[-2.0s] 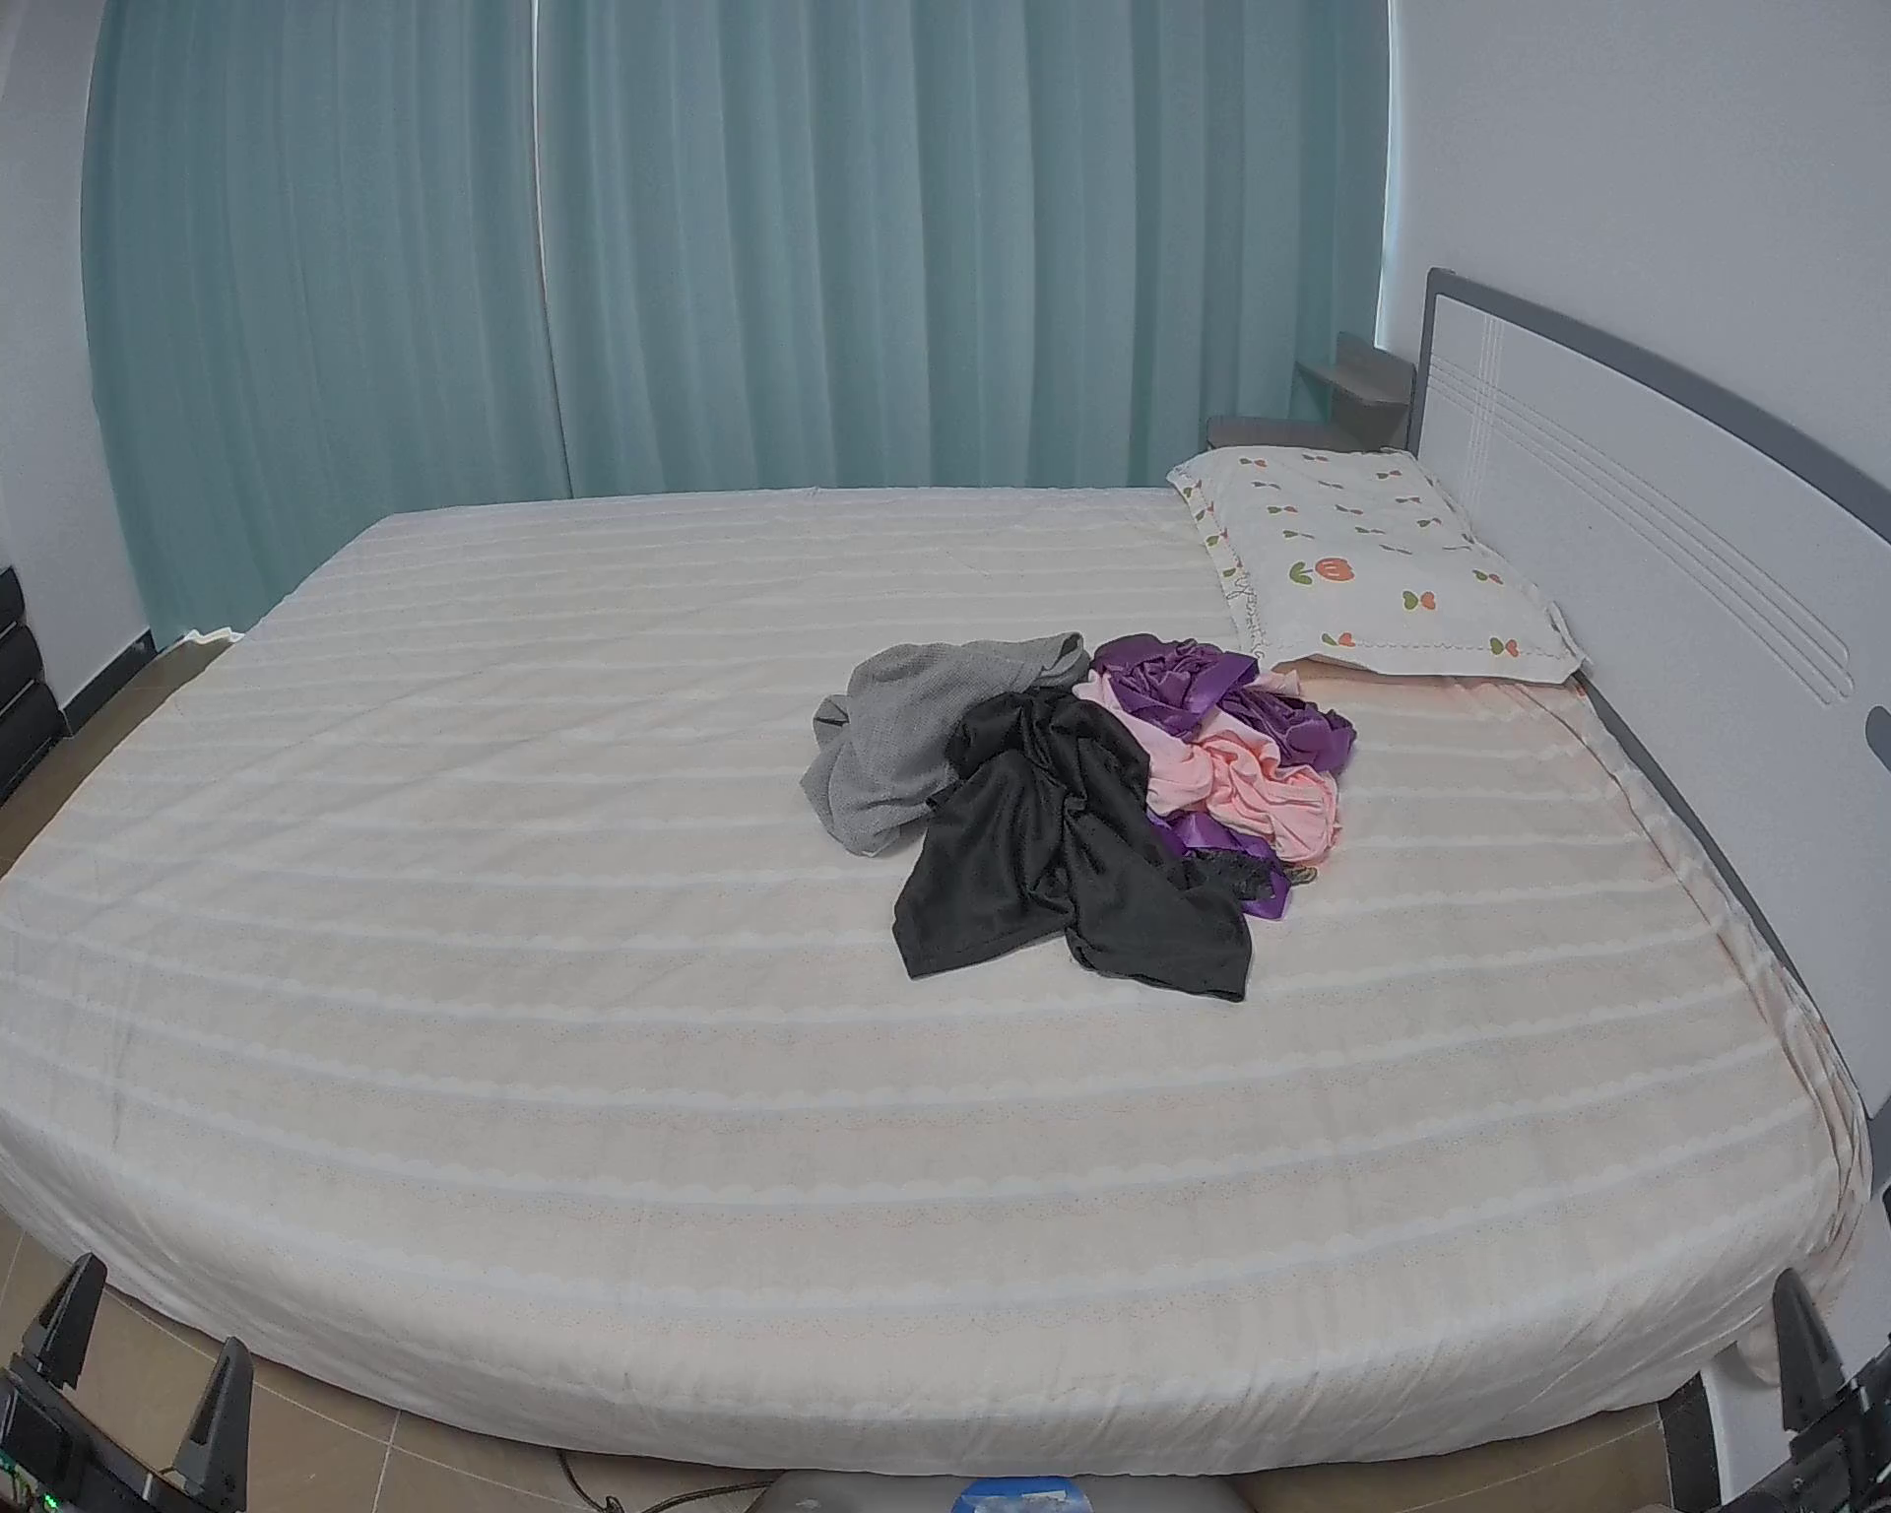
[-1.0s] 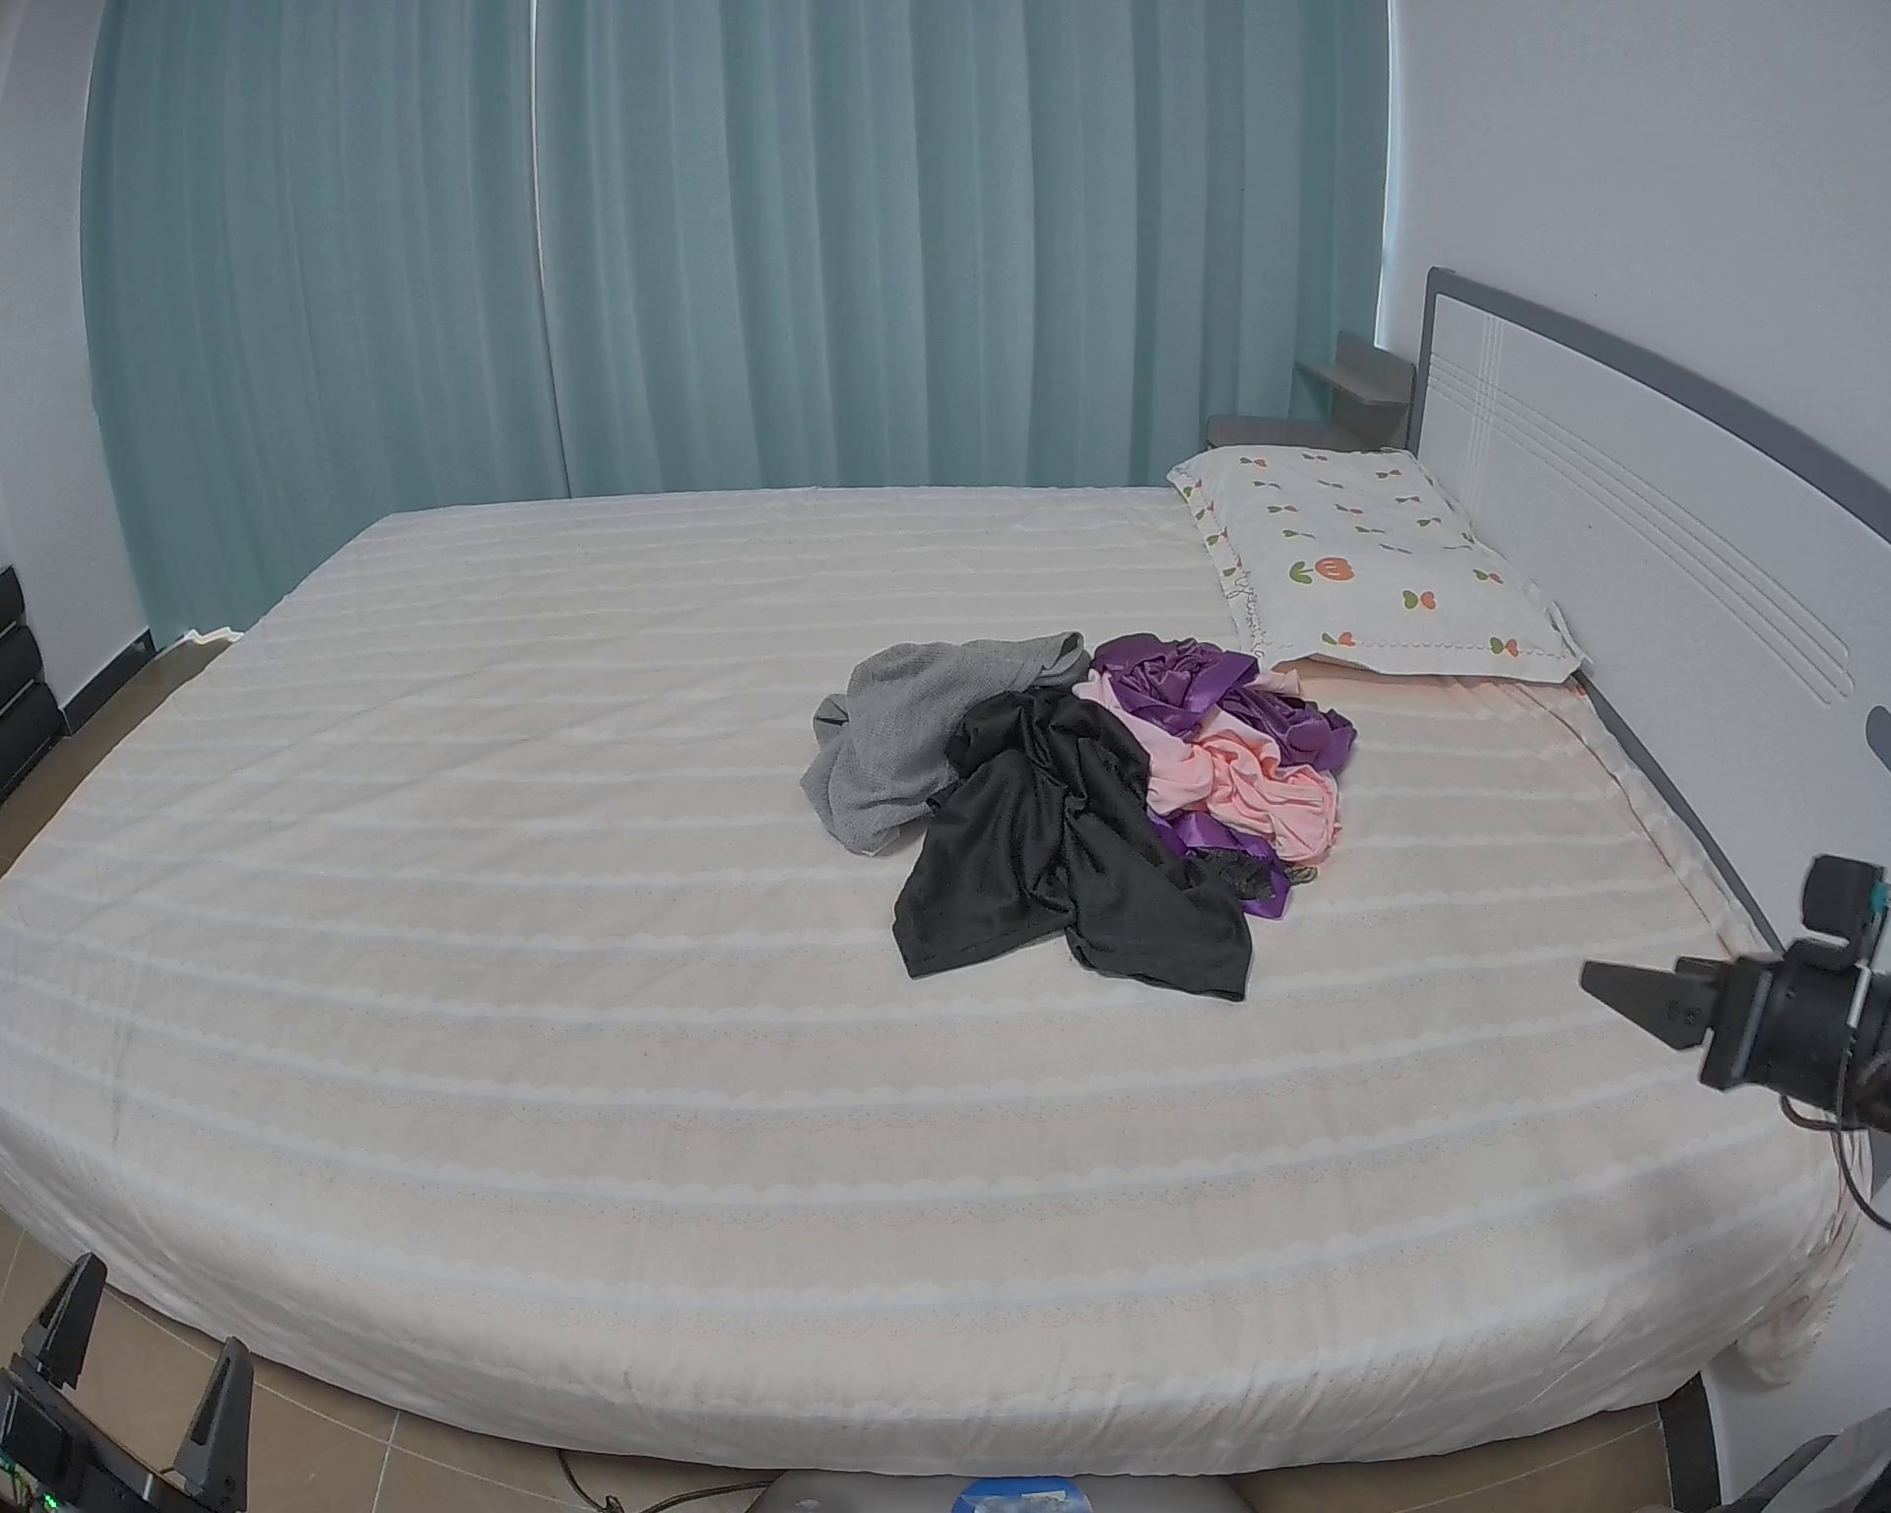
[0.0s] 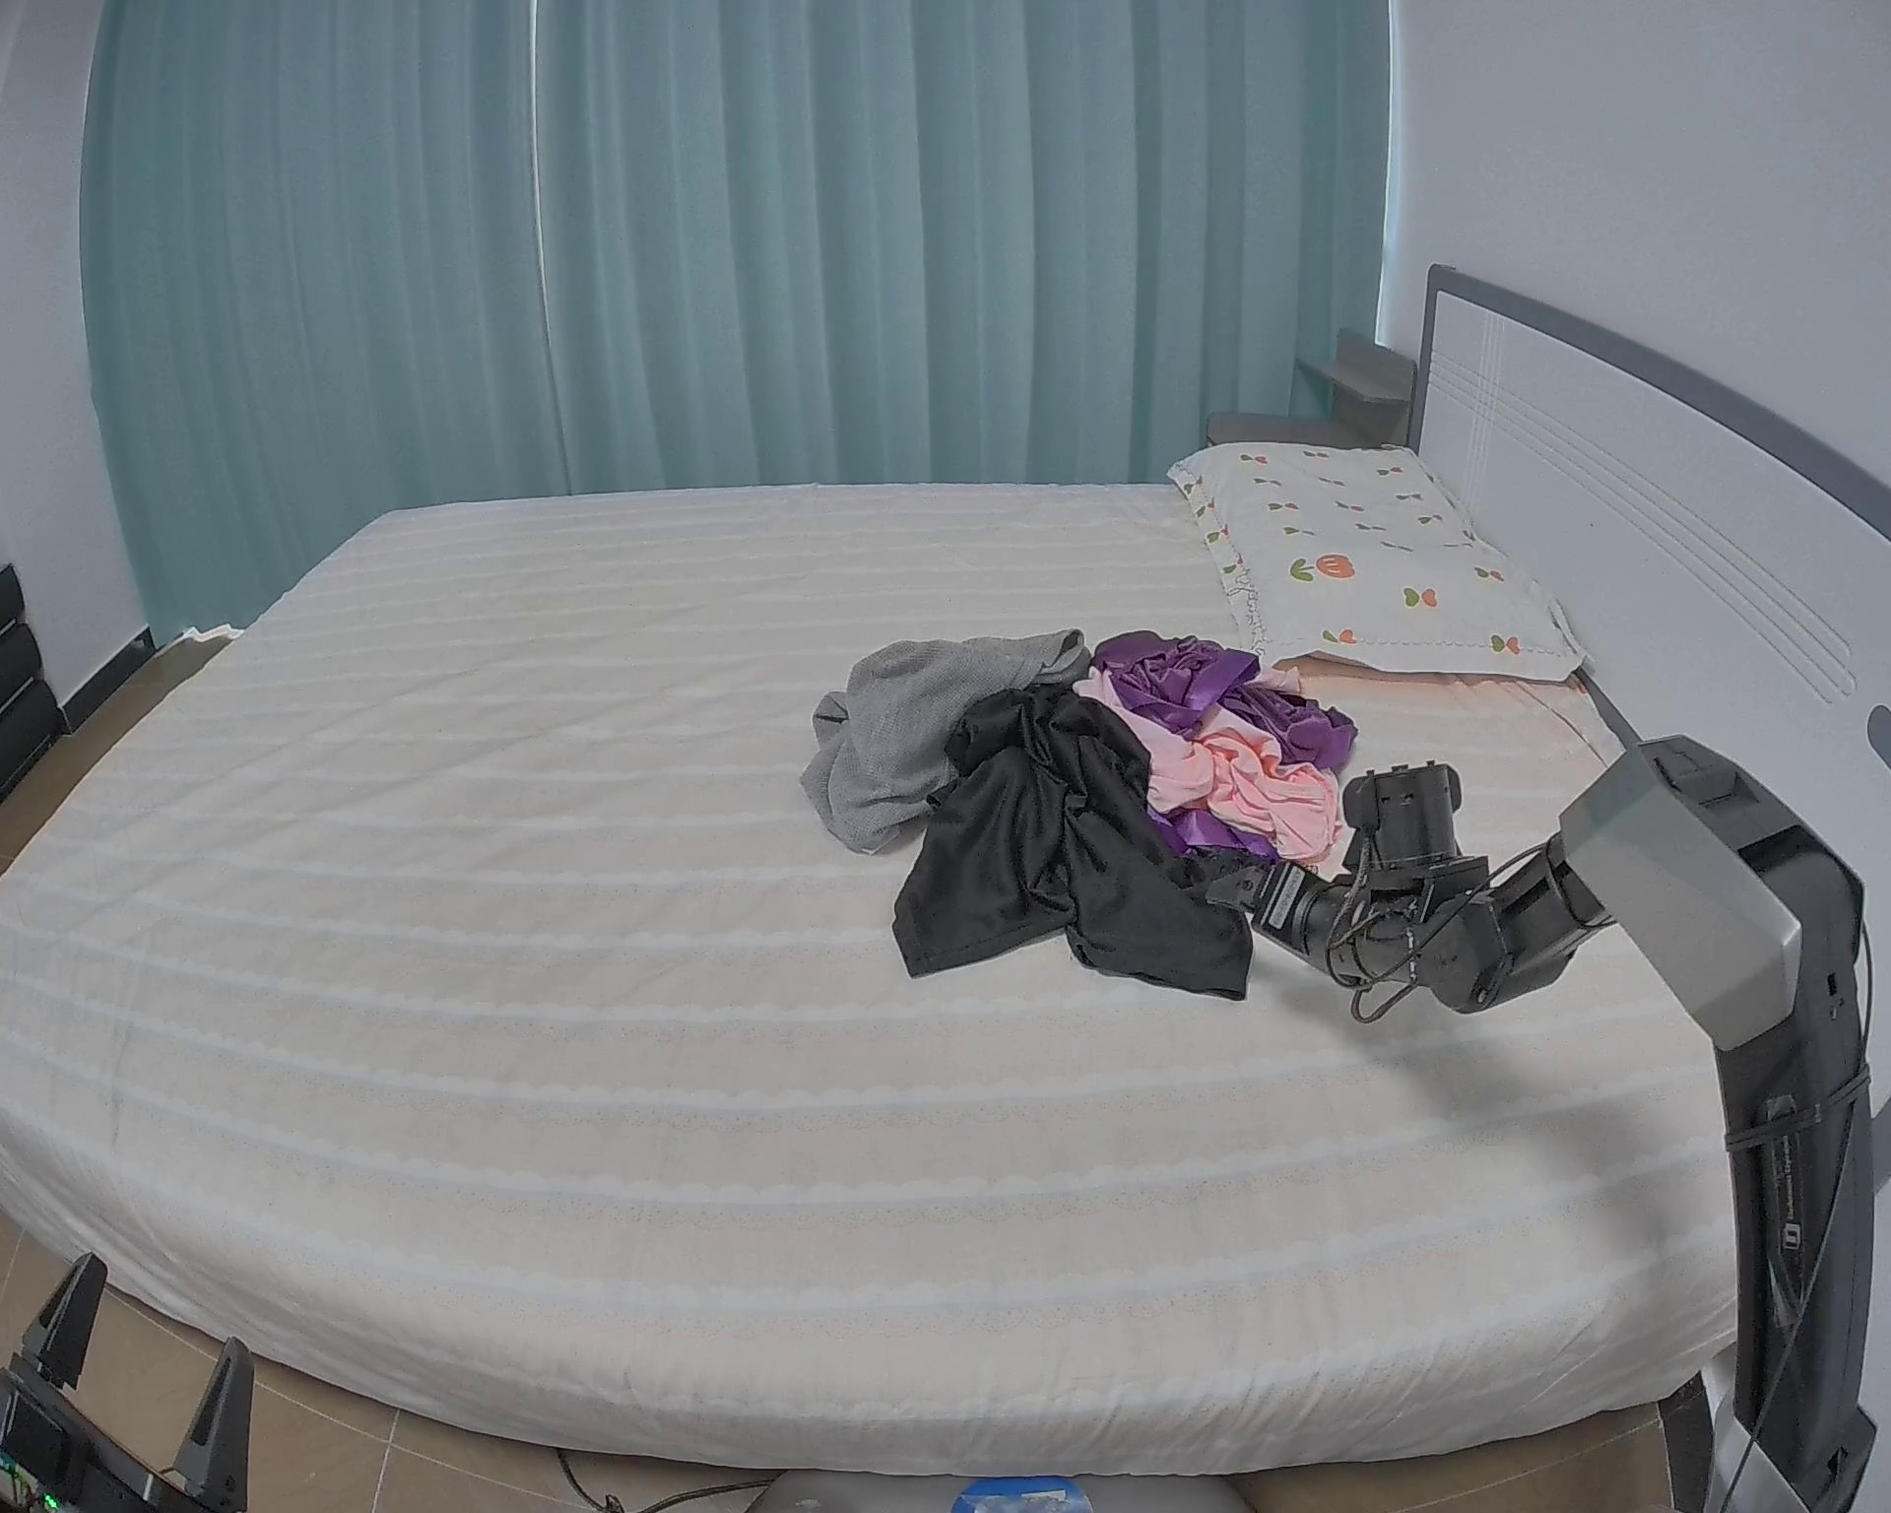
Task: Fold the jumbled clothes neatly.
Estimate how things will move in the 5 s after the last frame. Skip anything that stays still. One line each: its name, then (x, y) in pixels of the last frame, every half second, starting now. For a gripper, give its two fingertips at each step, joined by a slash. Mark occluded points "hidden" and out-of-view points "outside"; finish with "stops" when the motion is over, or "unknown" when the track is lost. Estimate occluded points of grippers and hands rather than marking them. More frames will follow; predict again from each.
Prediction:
black T-shirt: (1064, 848) (1064, 848) (1062, 848) (1072, 853) (1100, 867) (1145, 858) (1175, 839) (1170, 851) (1167, 851) (1167, 855) (1161, 877)
robot's left gripper: (104, 1264)/(240, 1345) (104, 1264)/(240, 1345) (104, 1264)/(241, 1346) (103, 1263)/(239, 1344) (17, 1156)/(136, 1242) (183, 1028)/(316, 1088) (507, 1049)/(662, 1079) (780, 1063)/(938, 1082) (877, 1072)/(1021, 1088) (927, 1032)/(1060, 1041) (949, 1041)/(960, 1041)
robot's right gripper: (1217, 899)/(1307, 954) (1164, 920)/(1254, 974) (1195, 956)/(1200, 959) (1229, 960)/(1234, 964) (1293, 851)/(1298, 857) (1328, 620)/(1331, 628) (1341, 466)/(1344, 476) (1336, 423)/(1338, 434) (1333, 423)/(1336, 434) (1333, 424)/(1336, 435) (1337, 472)/(1340, 482)

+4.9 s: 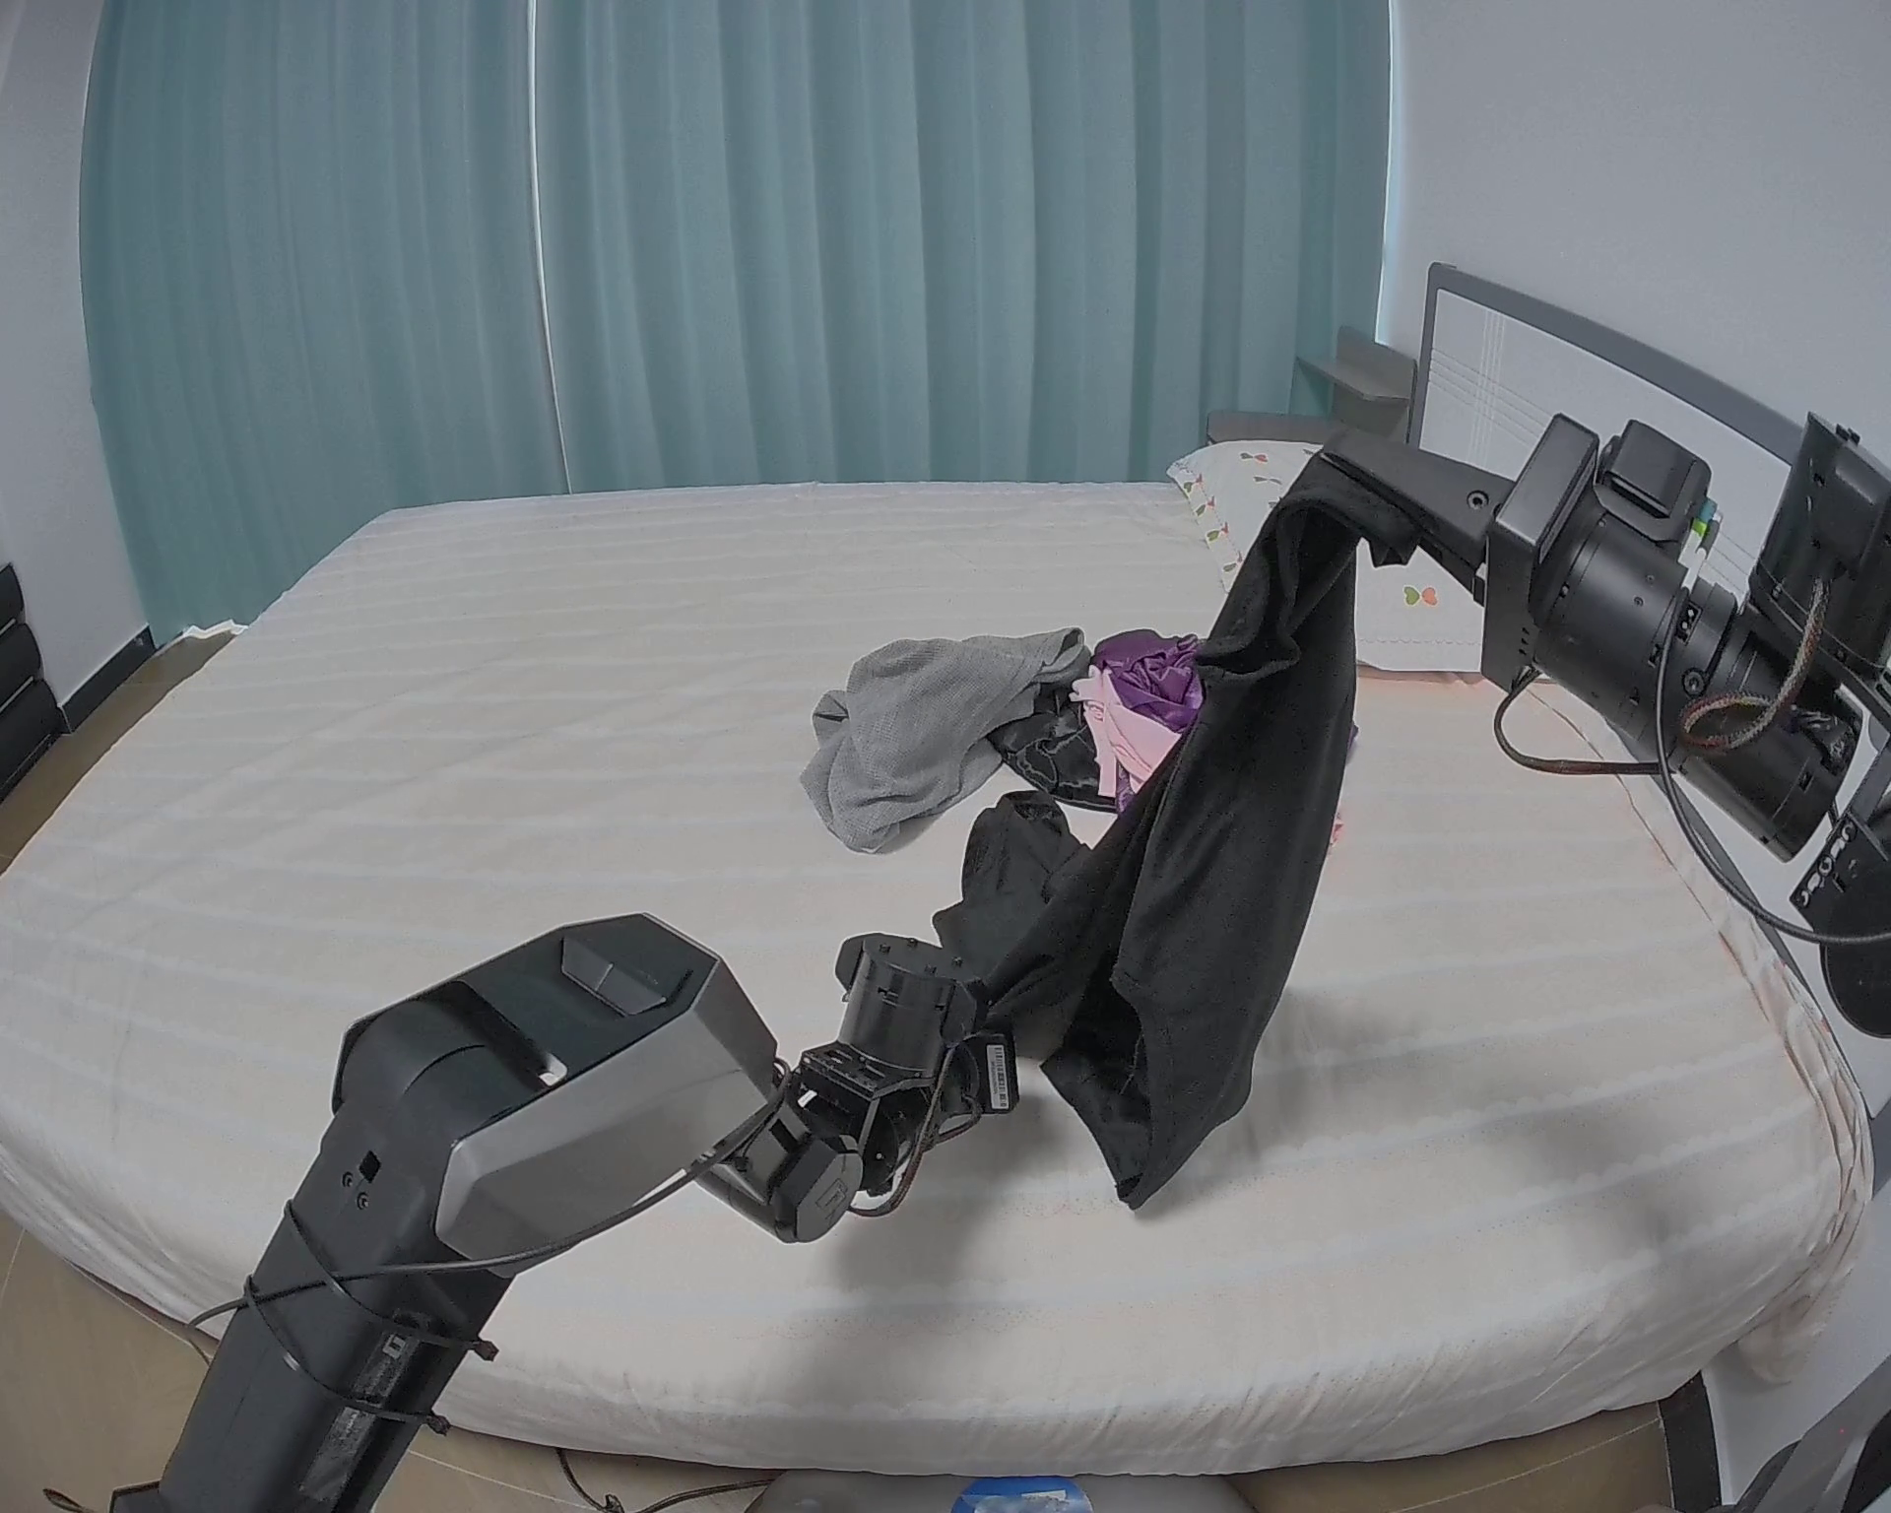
black T-shirt: (1164, 869) (1148, 909) (1129, 936) (1098, 973) (1079, 1004) (1066, 978) (1057, 967) (1081, 976) (1129, 986) (1161, 996) (1174, 1007)
robot's left gripper: (944, 1038)/(984, 1037) (885, 988)/(893, 986) (796, 796)/(803, 792) (791, 918)/(798, 913) (789, 1014)/(796, 1009) (782, 1036)/(789, 1031) (776, 1010)/(783, 1004) (770, 993)/(777, 987) stops
robot's right gripper: (1335, 457)/(1338, 468) (1314, 598)/(1318, 605) (1322, 496)/(1326, 504) (1278, 776)/(1283, 782) (1248, 877)/(1254, 882) (1233, 900)/(1239, 905) (1239, 878)/(1245, 883) (1241, 870)/(1248, 875) (1245, 849)/(1251, 854) (1249, 825)/(1254, 831) (1253, 817)/(1259, 822)

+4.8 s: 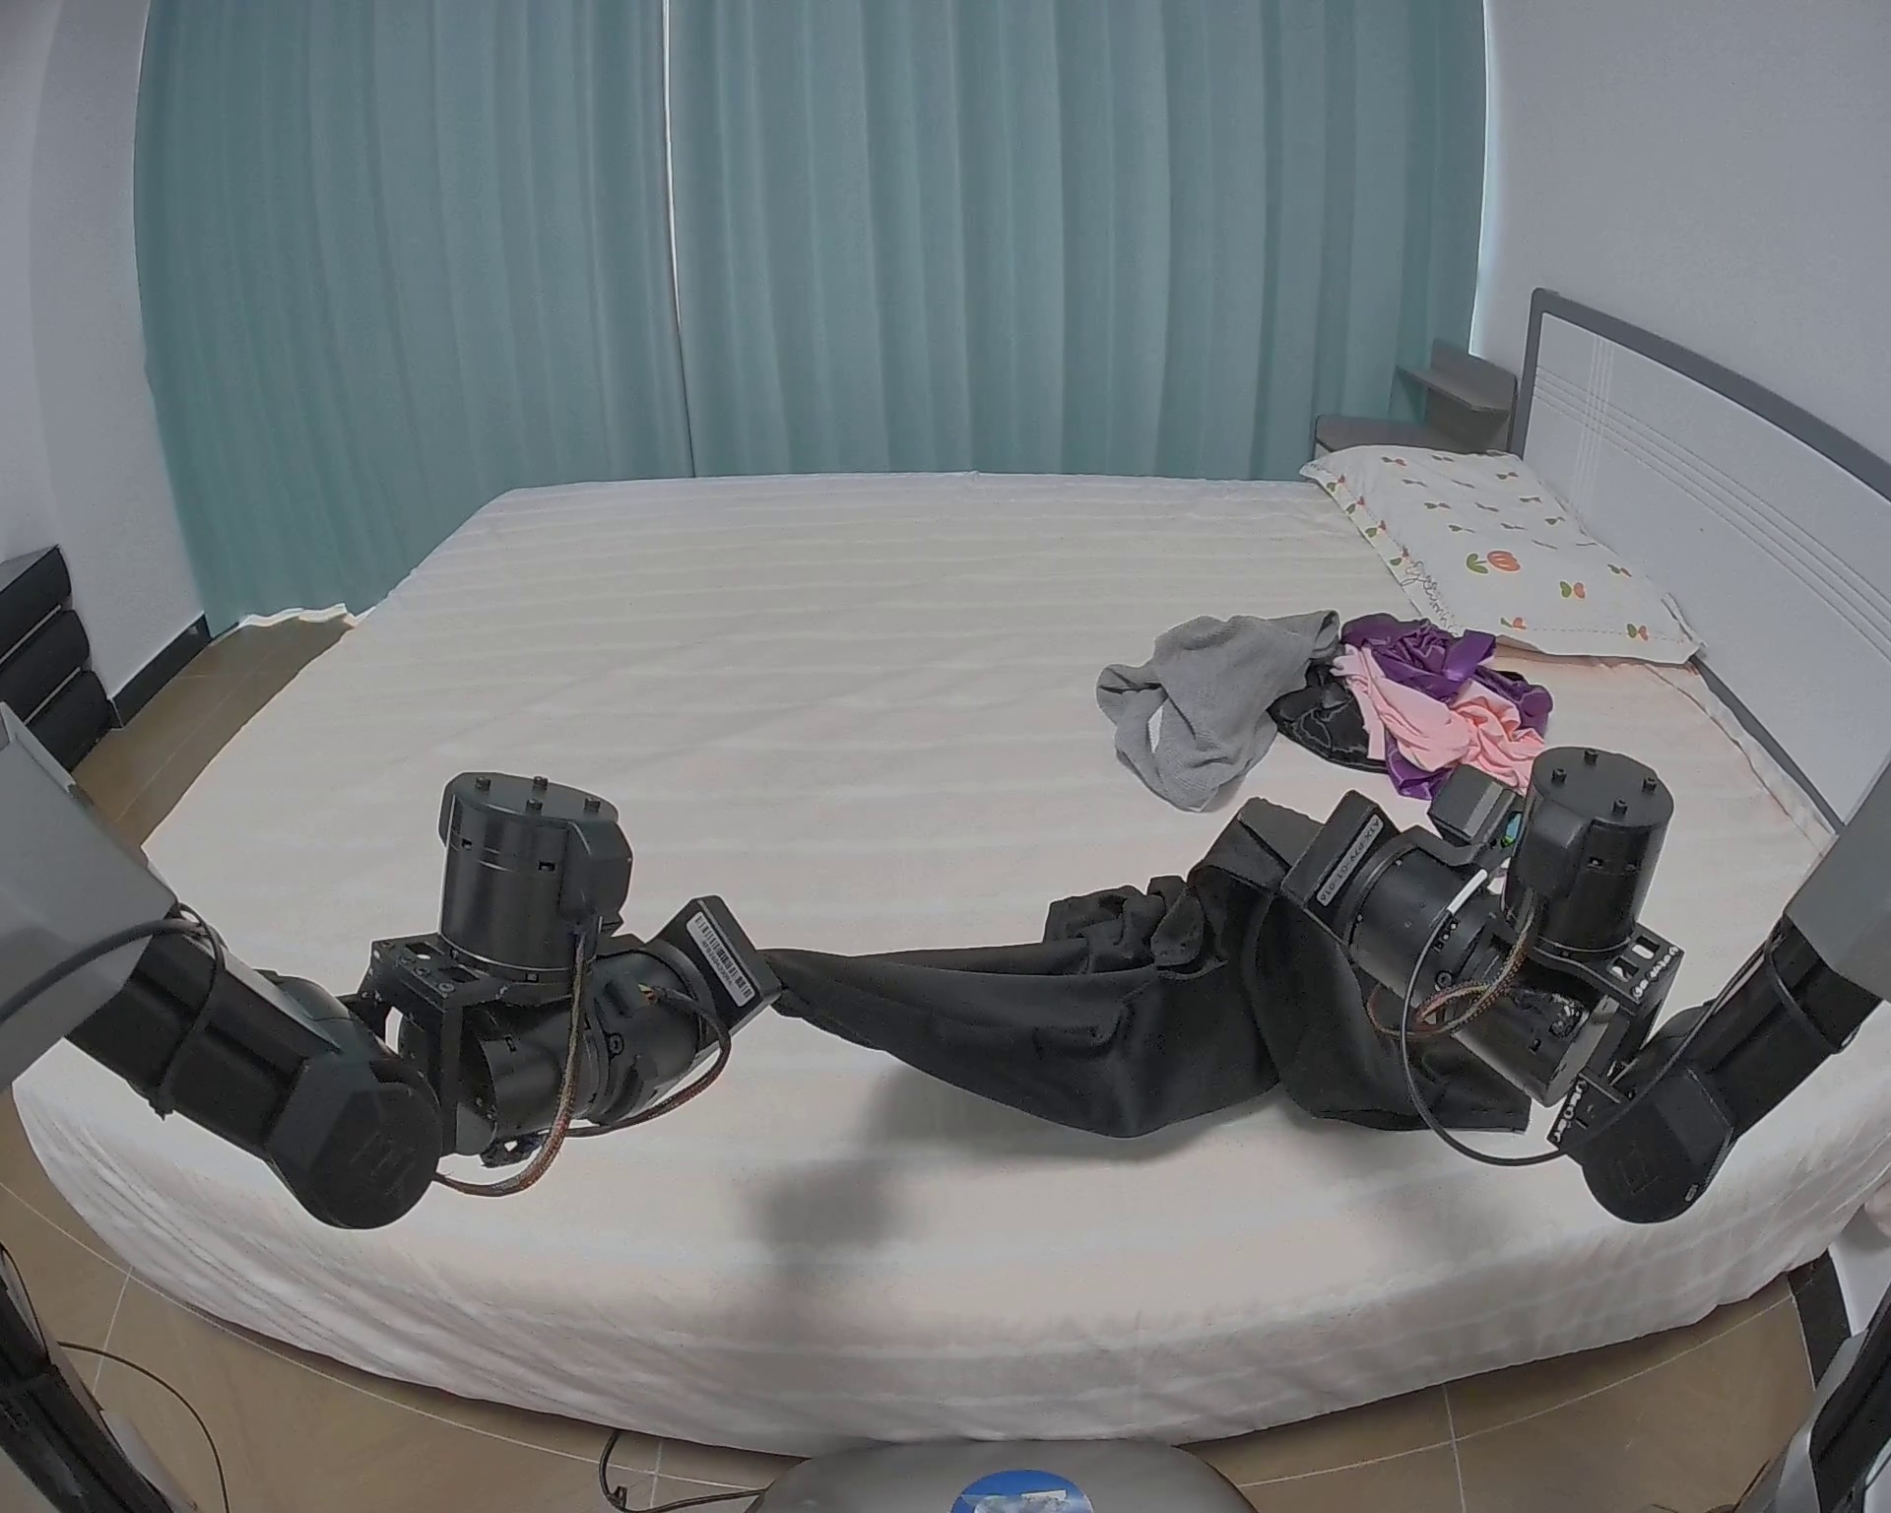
black T-shirt: (1173, 1002) (1174, 1014) (1176, 1026) (1157, 1017) (1128, 954) (1100, 863) (1077, 863) (1052, 941) (1044, 1020) (1041, 1055) (1039, 1070)
robot's left gripper: (764, 986)/(771, 981) (752, 977)/(758, 971) (710, 990)/(716, 984) (692, 1027)/(699, 1021) (623, 950)/(631, 945) (592, 643)/(600, 635) (681, 570)/(688, 563) (734, 633)/(740, 627) (793, 764)/(799, 759) (756, 933)/(851, 858) (704, 942)/(796, 848)
robot's right gripper: (1251, 819)/(1257, 824) (1251, 812)/(1257, 817) (1312, 835)/(1317, 841) (1392, 843)/(1397, 848) (1594, 644)/(1597, 651) (1626, 378)/(1629, 387) (1464, 372)/(1469, 380) (1369, 487)/(1374, 492) (1312, 658)/(1317, 662) (1245, 787)/(1322, 831) (1314, 773)/(1398, 834)

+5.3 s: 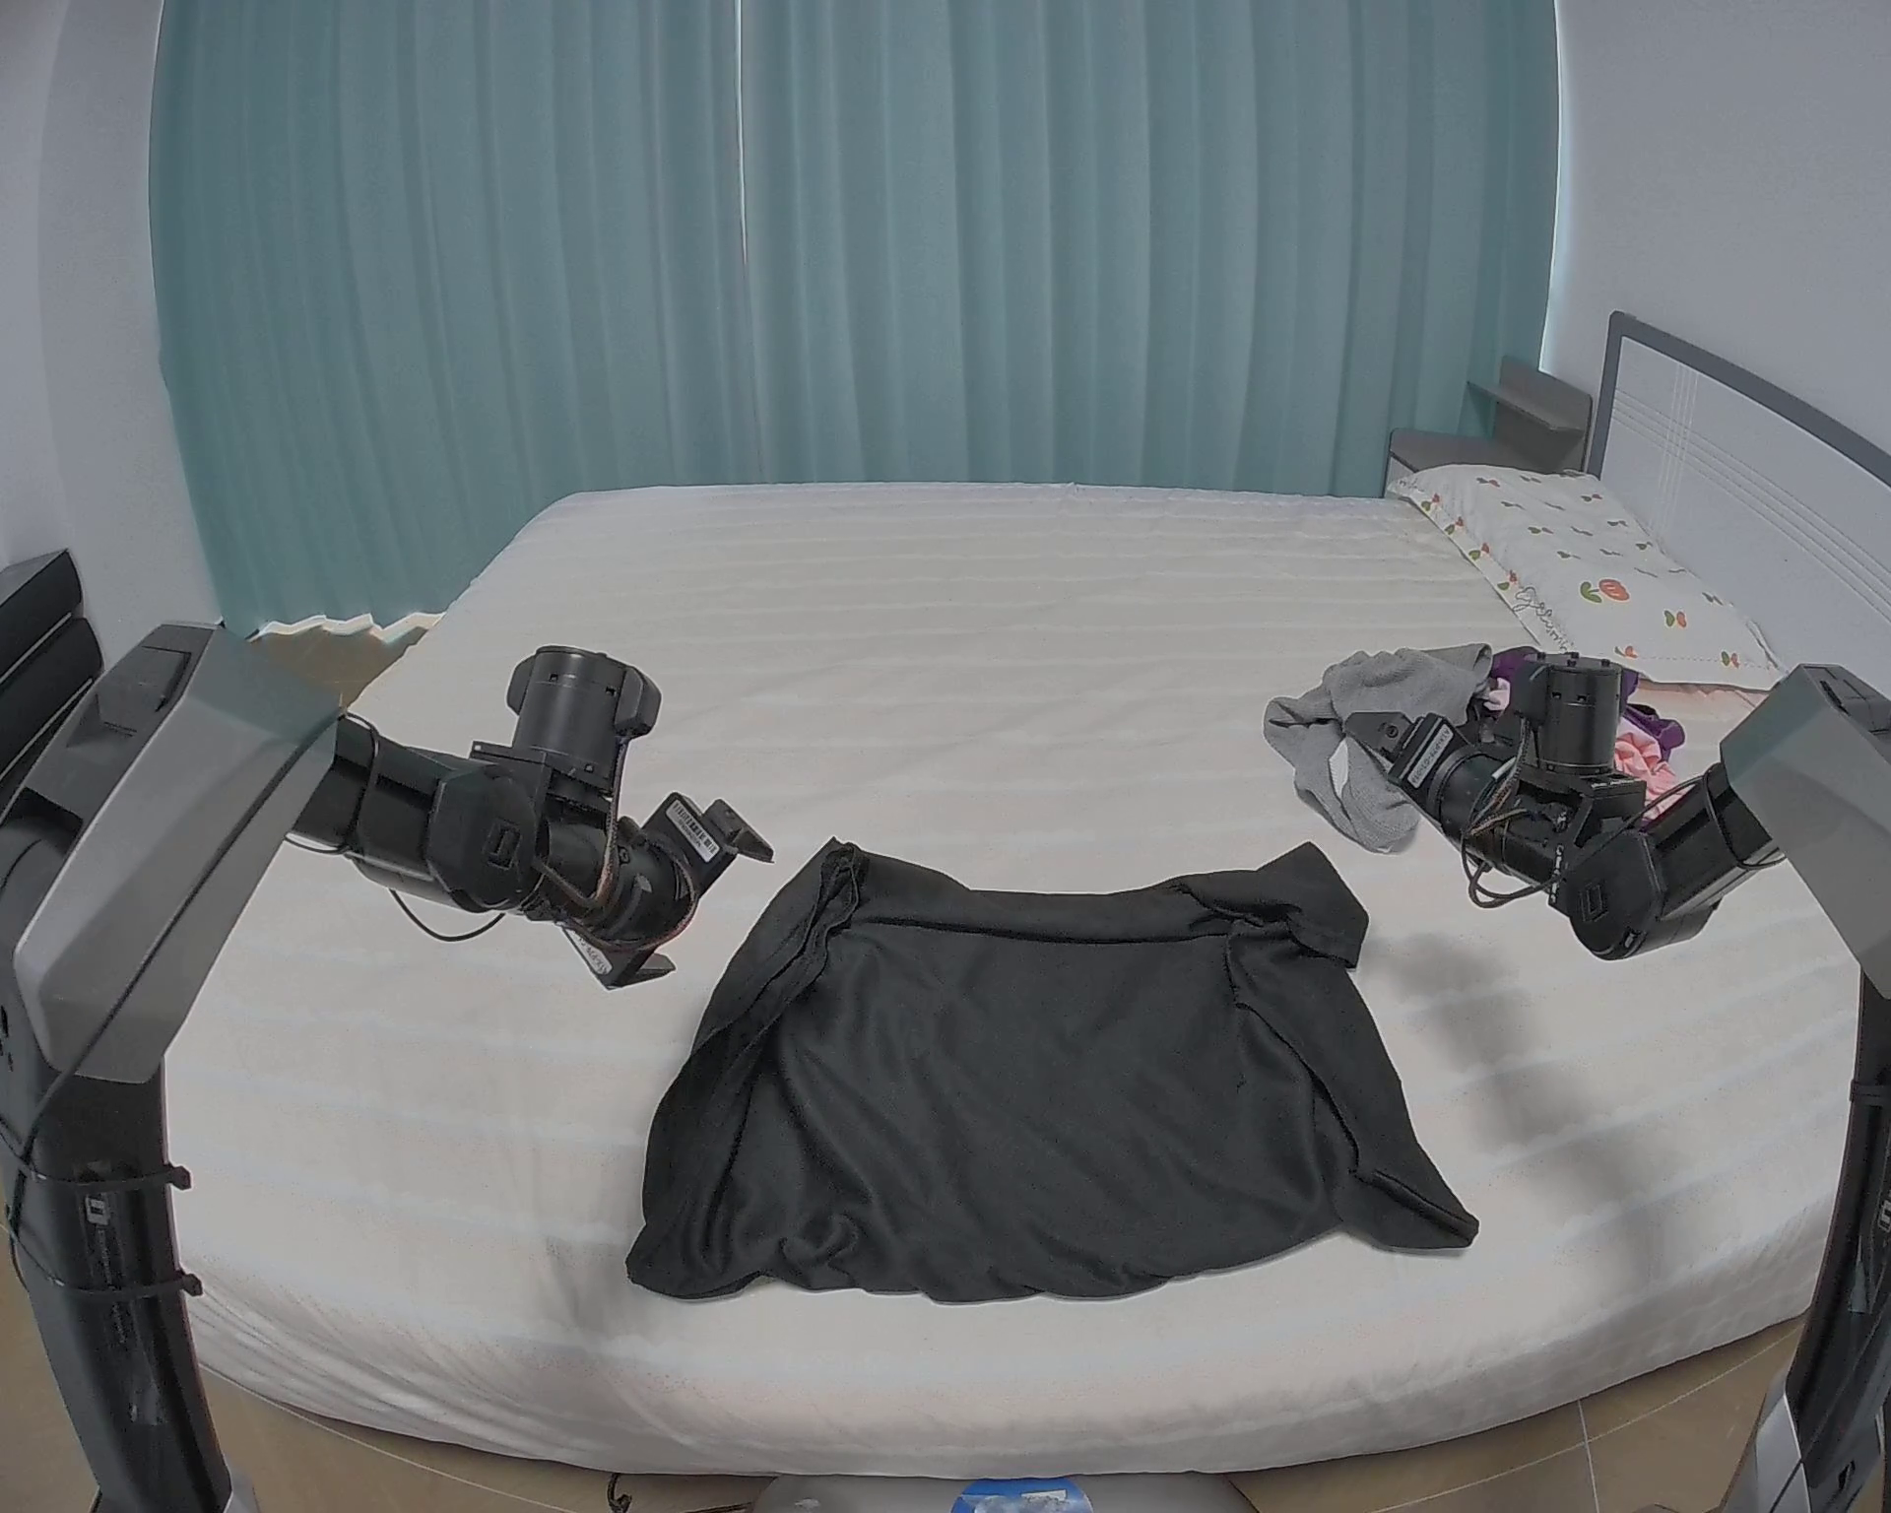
black T-shirt: (1037, 1079) (1037, 1079) (1037, 1079) (1037, 1079) (1038, 1078) (1046, 1073) (1058, 1067) (1058, 1067) (1058, 1067) (1058, 1025) (1023, 1020)
robot's left gripper: (667, 965)/(760, 862) (665, 1022)/(745, 904) (683, 1064)/(747, 937) (673, 1057)/(730, 931) (669, 1065)/(727, 940) (667, 1081)/(725, 958) (663, 1084)/(720, 961) (660, 1083)/(719, 961) (652, 1079)/(711, 955) (643, 1095)/(703, 968) (645, 1106)/(705, 973)
robot's right gripper: (1352, 735)/(1429, 811) (1302, 871)/(1393, 940) (1230, 952)/(1343, 985) (1212, 960)/(1324, 985) (1280, 973)/(1287, 974) (1382, 905)/(1388, 907) (1447, 860)/(1451, 864) (1401, 858)/(1467, 913) (1421, 890)/(1490, 970) (1440, 922)/(1489, 1021) (1439, 953)/(1489, 1051)

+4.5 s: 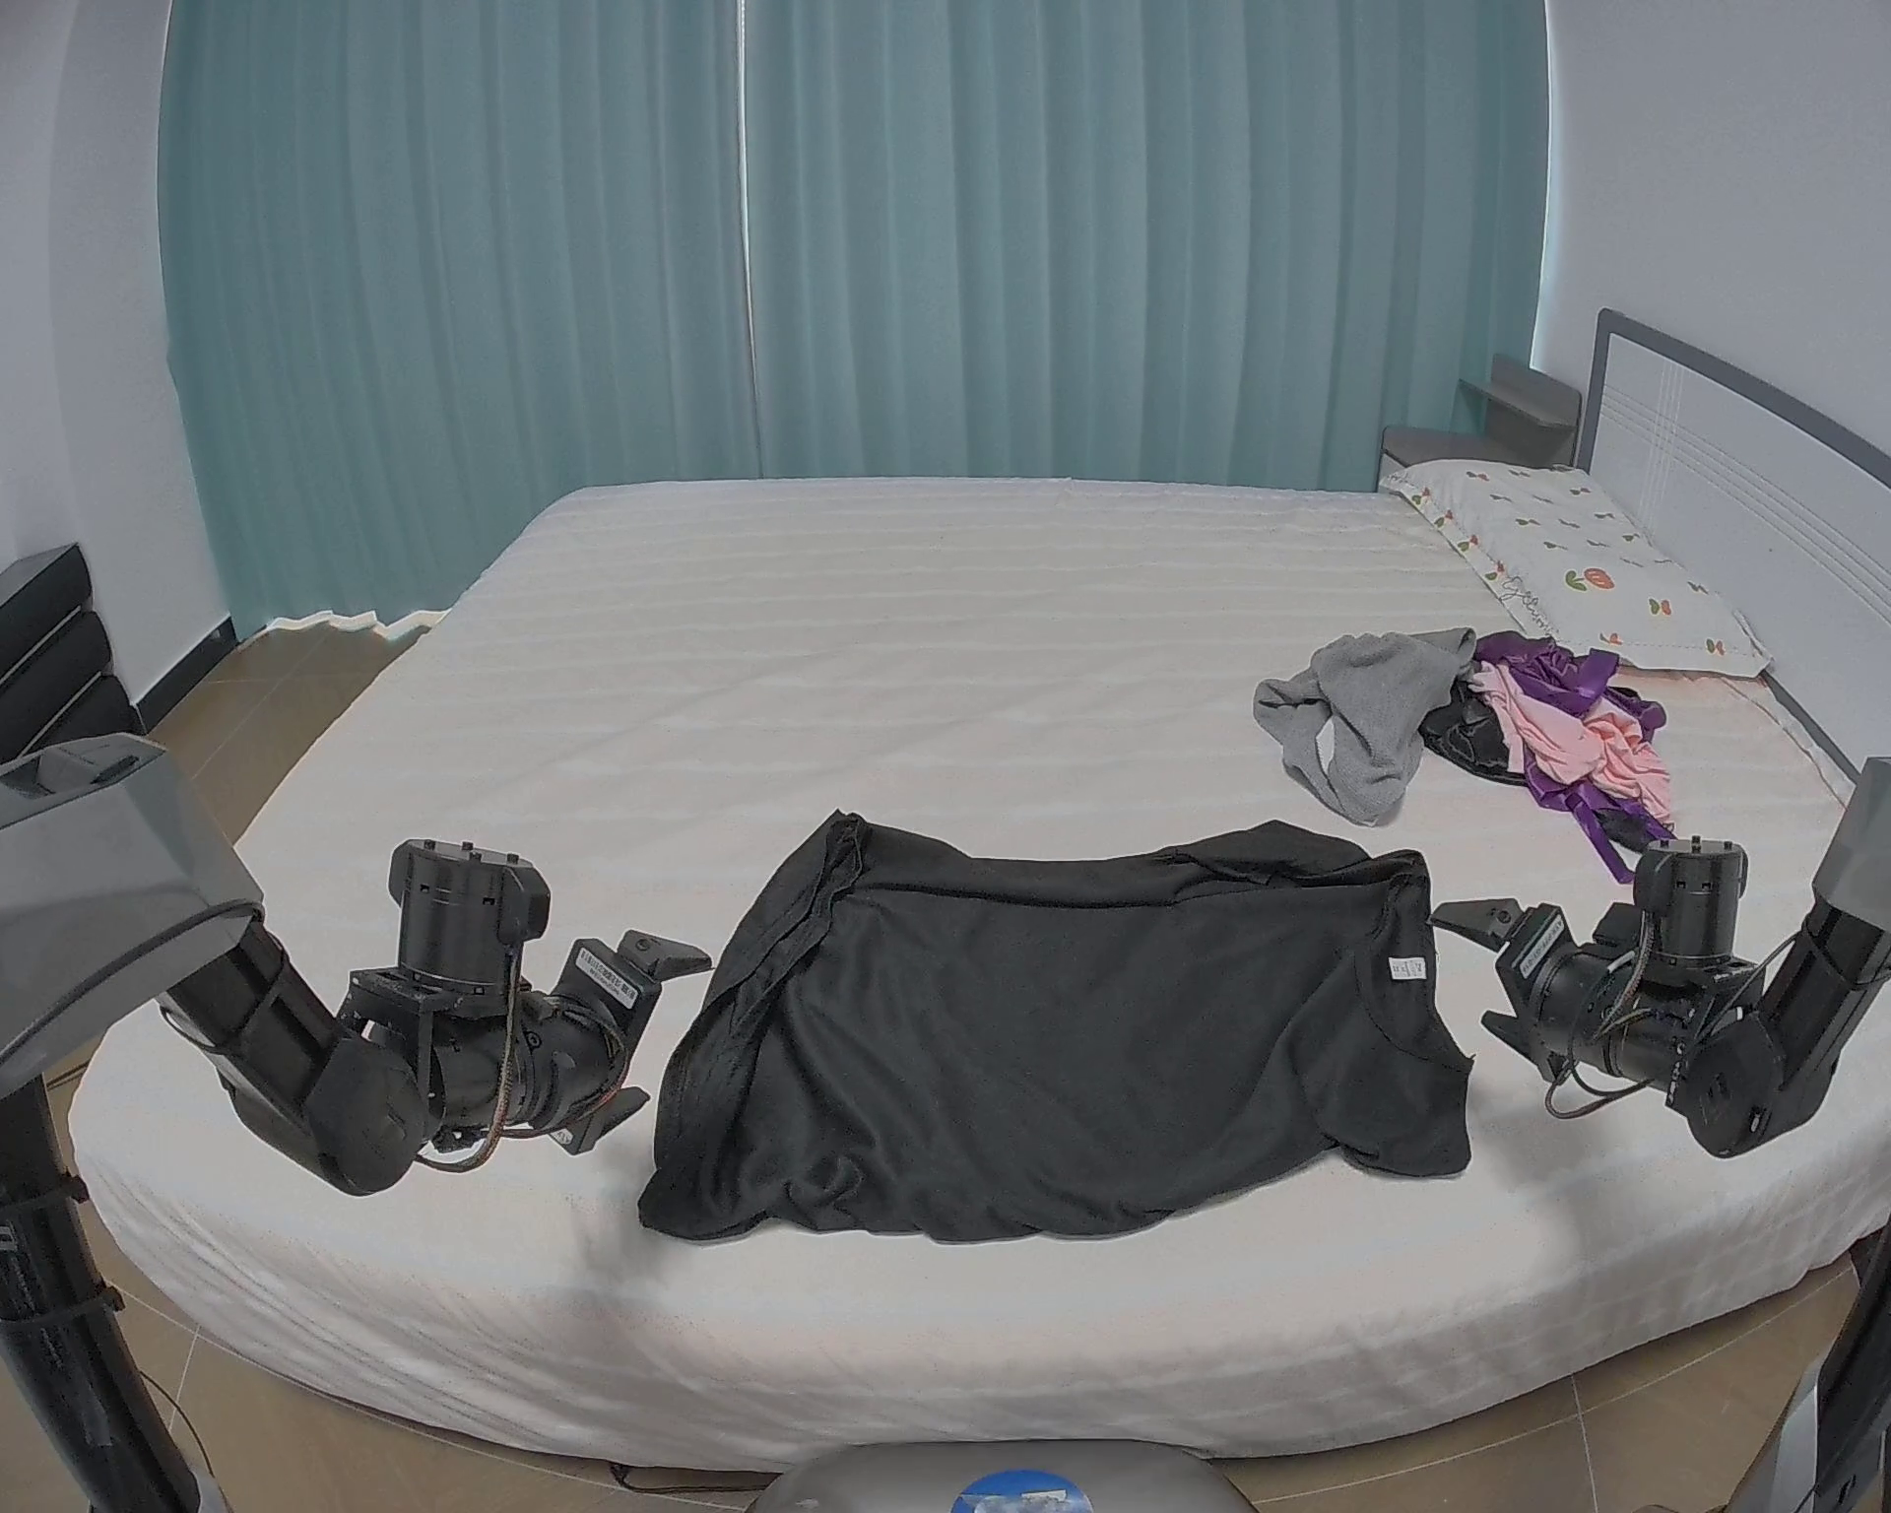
black T-shirt: (1058, 1025) (1023, 1020) (988, 1015) (960, 1007) (956, 986) (954, 978) (954, 977) (954, 975) (954, 969) (948, 945) (940, 932)
robot's left gripper: (643, 1095)/(703, 968) (645, 1106)/(705, 973) (628, 1121)/(689, 991) (586, 1181)/(654, 1060) (546, 1185)/(627, 1085) (558, 1164)/(631, 1081) (565, 1105)/(569, 1100) (551, 1047)/(555, 1041) (543, 1033)/(547, 1026) (526, 1005)/(529, 999) (517, 1010)/(519, 1003)
robot's right gripper: (1440, 922)/(1489, 1021) (1439, 953)/(1489, 1051) (1423, 974)/(1477, 1070) (1388, 1017)/(1447, 1109) (1378, 1034)/(1439, 1124) (1367, 1031)/(1426, 1118) (1327, 1047)/(1391, 1129) (1299, 1050)/(1367, 1123) (1329, 1012)/(1333, 1016) (1326, 851)/(1330, 856) (1290, 783)/(1308, 804)

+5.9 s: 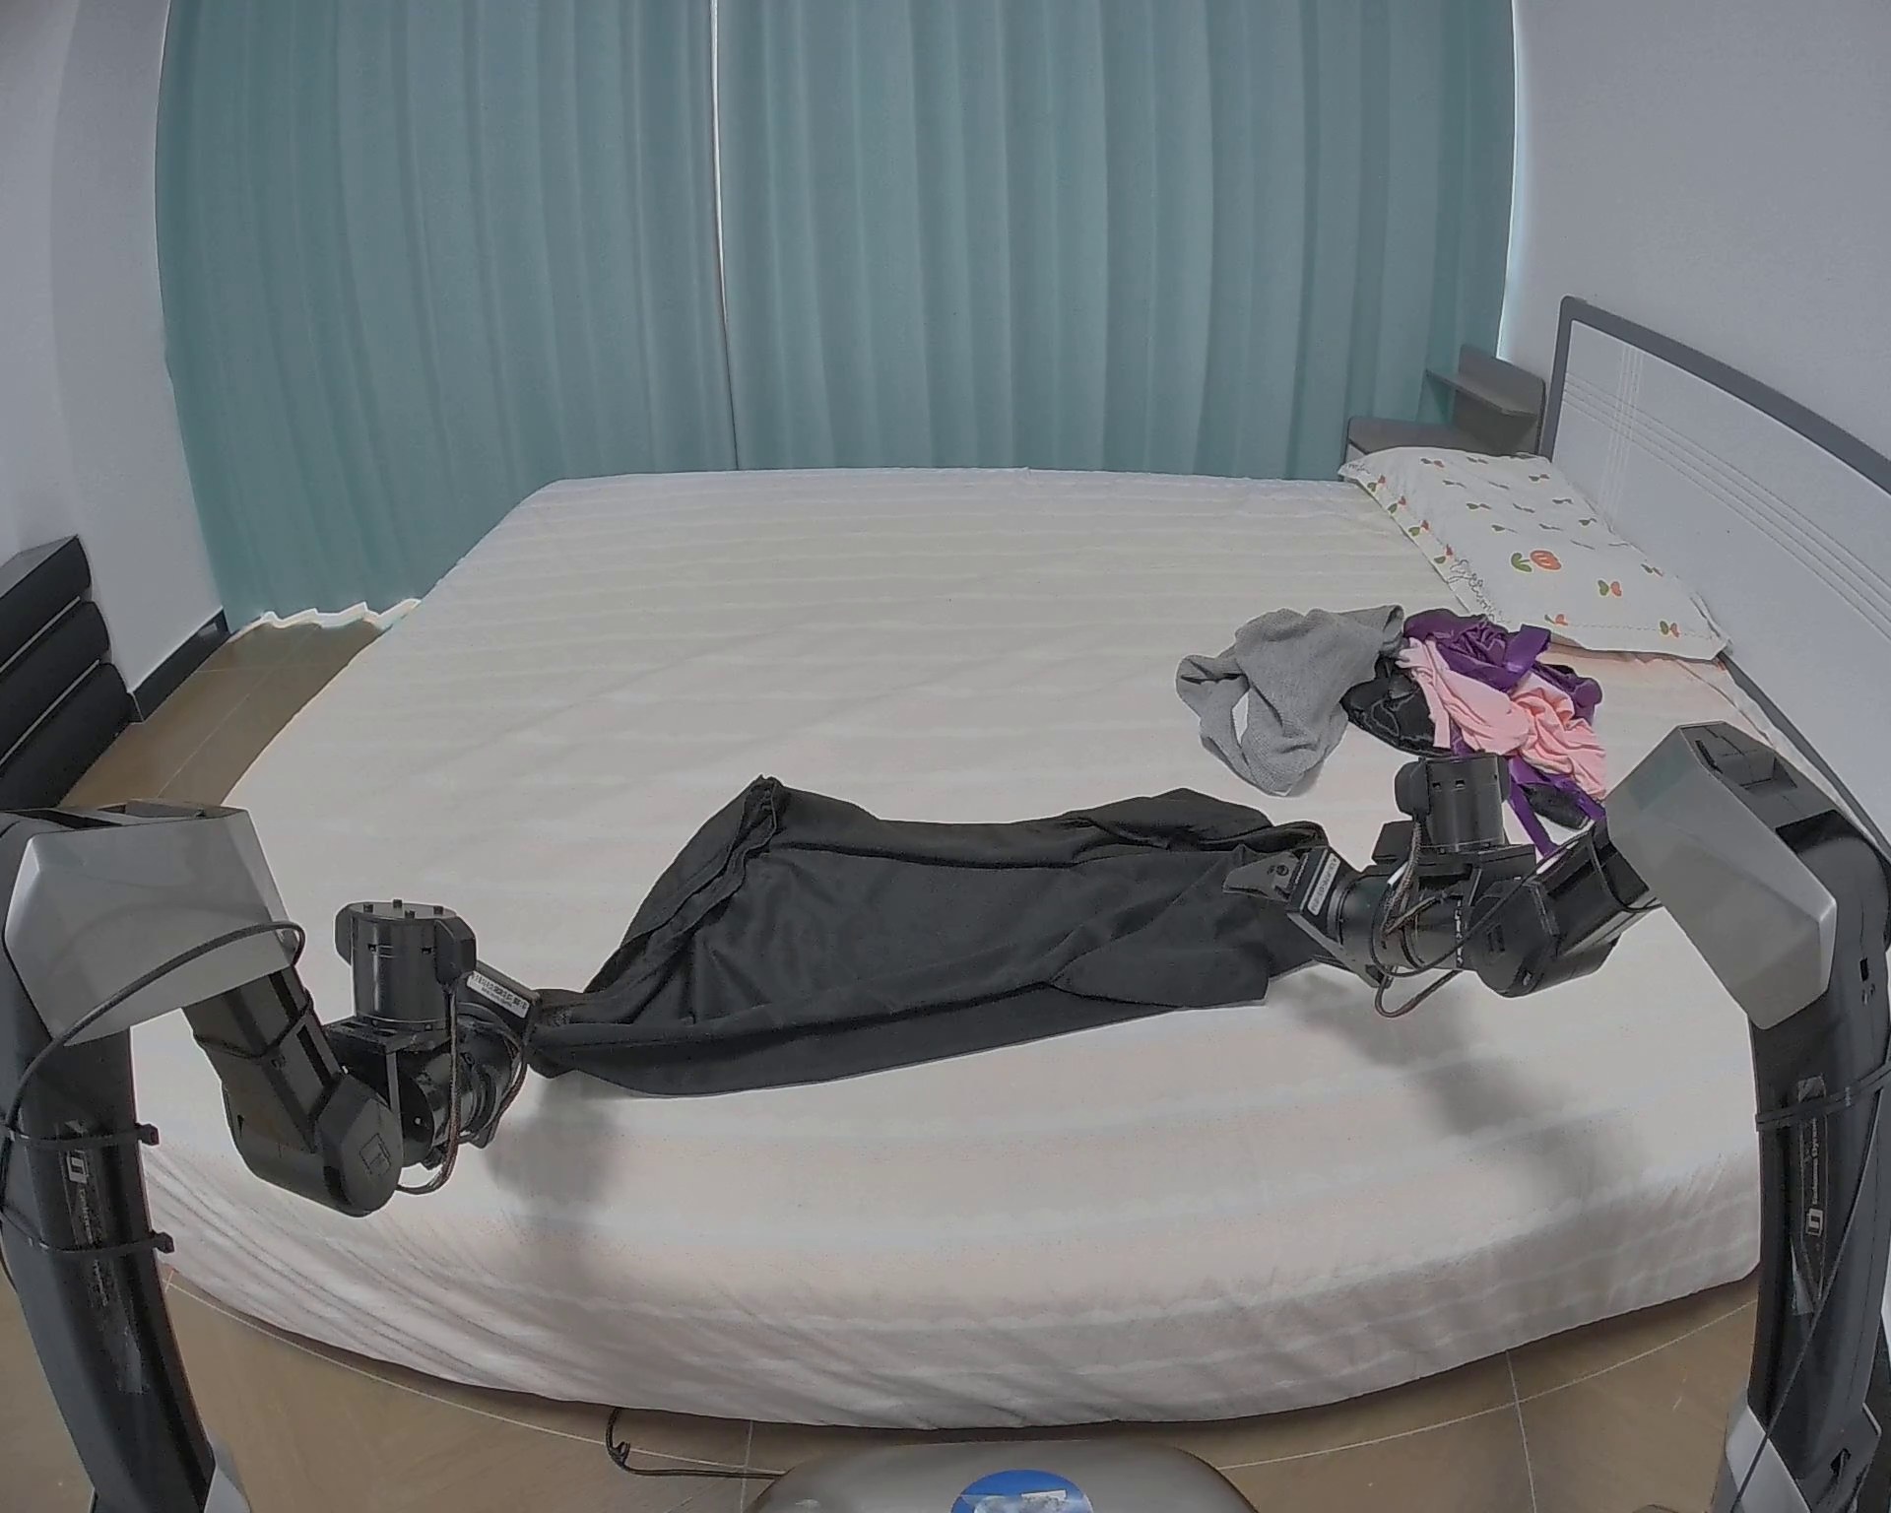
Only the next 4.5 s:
black T-shirt: (934, 934) (934, 934) (934, 934) (944, 941) (982, 974) (1009, 1005) (1016, 1030) stops
robot's left gripper: (519, 1032)/(521, 1025) (521, 1034)/(524, 1027) (522, 1033)/(524, 1027) (518, 1037)/(521, 1030) (525, 1064)/(530, 1058) (553, 1154)/(559, 1149) (557, 1203)/(563, 1199) (574, 1224)/(581, 1220) stops
robot's right gripper: (1232, 892)/(1310, 956) (1188, 914)/(1269, 973) (1224, 947)/(1235, 954) (1282, 960)/(1286, 963) (1396, 1049)/(1400, 1053) (1471, 1135)/(1477, 1139) (1463, 1202)/(1468, 1204) (1401, 1160)/(1496, 1198) (1382, 1121)/(1471, 1160) (1424, 1055)/(1429, 1058)

